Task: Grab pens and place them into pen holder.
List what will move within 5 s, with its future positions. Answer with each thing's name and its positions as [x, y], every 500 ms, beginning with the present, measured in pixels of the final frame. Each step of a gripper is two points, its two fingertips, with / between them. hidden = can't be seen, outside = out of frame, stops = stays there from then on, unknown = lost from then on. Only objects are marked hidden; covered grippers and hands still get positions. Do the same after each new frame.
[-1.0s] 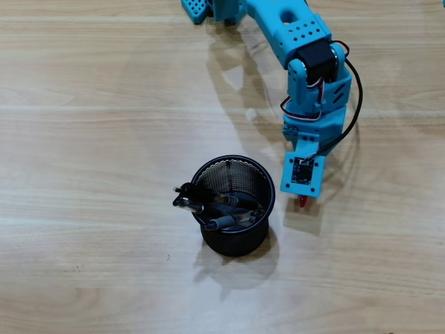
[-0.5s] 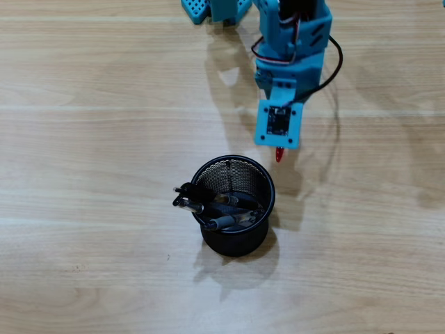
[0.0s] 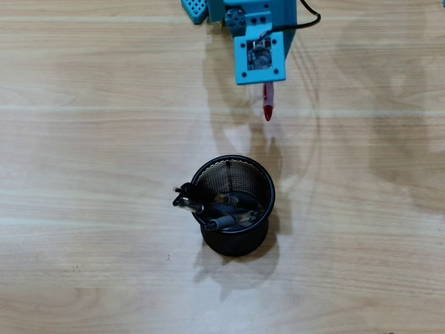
red and white pen: [268, 81] [285, 90] [274, 140] [248, 181] [234, 197] [229, 207] stops
blue robot gripper: [261, 77]/[275, 77] [276, 96]/[292, 92] [264, 149]/[281, 145] [240, 189]/[257, 186] [224, 174]/[247, 173] [218, 126]/[239, 126] [223, 76]/[229, 78] [215, 75]/[219, 75] [207, 73]/[209, 71] stops

